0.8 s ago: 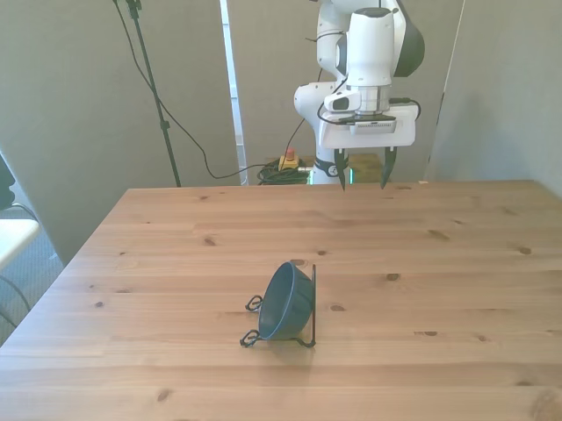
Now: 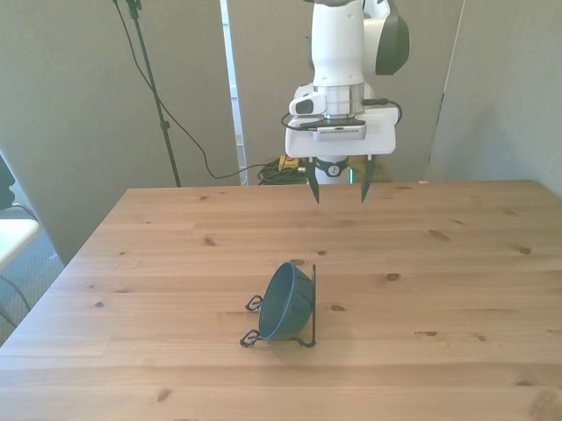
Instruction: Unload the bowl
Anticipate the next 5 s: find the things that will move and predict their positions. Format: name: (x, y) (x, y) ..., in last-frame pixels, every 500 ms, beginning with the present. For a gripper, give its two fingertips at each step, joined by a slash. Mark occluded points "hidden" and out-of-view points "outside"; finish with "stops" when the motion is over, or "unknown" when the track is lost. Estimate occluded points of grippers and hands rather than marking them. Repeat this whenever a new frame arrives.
blue bowl: (286, 302) (286, 302) (286, 302) (286, 302) (286, 302) (286, 302) (286, 302) (286, 302) (287, 302) (276, 296) (265, 268)
gripper: (320, 199)/(360, 198) (297, 211)/(343, 209) (285, 218)/(331, 218) (266, 239)/(314, 233) (272, 268)/(320, 255) (279, 282)/(324, 264) (285, 283)/(328, 262) (292, 285)/(317, 270) (301, 279)/(305, 276) (303, 275)/(303, 275) (284, 256)/(284, 256)

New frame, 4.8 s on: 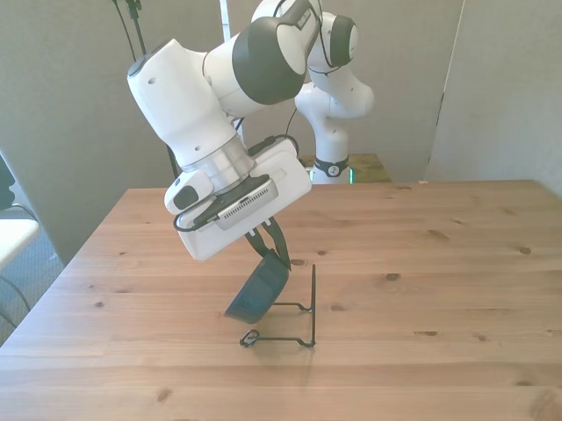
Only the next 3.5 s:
blue bowl: (258, 287) (276, 239) (295, 201) (311, 205) (314, 216) (314, 229) (316, 235) (315, 238)
gripper: (287, 268)/(287, 268) (285, 218)/(285, 218) (322, 188)/(322, 188) (327, 192)/(327, 192) (337, 211)/(337, 211) (335, 223)/(335, 223) (333, 225)/(338, 224) (324, 217)/(346, 211)

